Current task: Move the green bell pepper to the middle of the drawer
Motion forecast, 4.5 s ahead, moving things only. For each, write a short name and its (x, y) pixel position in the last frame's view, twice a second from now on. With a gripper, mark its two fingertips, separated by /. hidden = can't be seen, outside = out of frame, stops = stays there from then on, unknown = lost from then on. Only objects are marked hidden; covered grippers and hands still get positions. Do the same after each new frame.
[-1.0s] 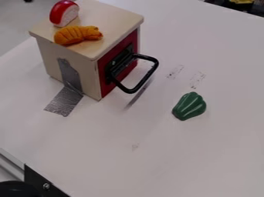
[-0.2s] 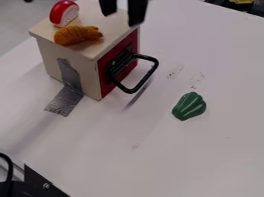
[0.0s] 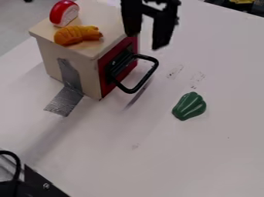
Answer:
green bell pepper: (190, 106) (190, 106) (190, 106) (187, 107) (184, 109) (158, 92) (89, 88) (52, 100) (50, 108) (55, 109)
orange toy shrimp: (77, 35) (77, 35) (77, 35) (77, 35) (77, 35) (77, 35) (77, 35) (77, 35) (82, 33) (84, 32)
black robot gripper: (132, 35)/(159, 48) (156, 72)/(184, 89) (169, 93)/(196, 109) (174, 99)/(201, 114) (170, 106)/(196, 120) (143, 88)/(168, 101) (74, 82)/(98, 95) (39, 94)/(62, 107) (38, 103)/(61, 117) (21, 87)/(44, 101)

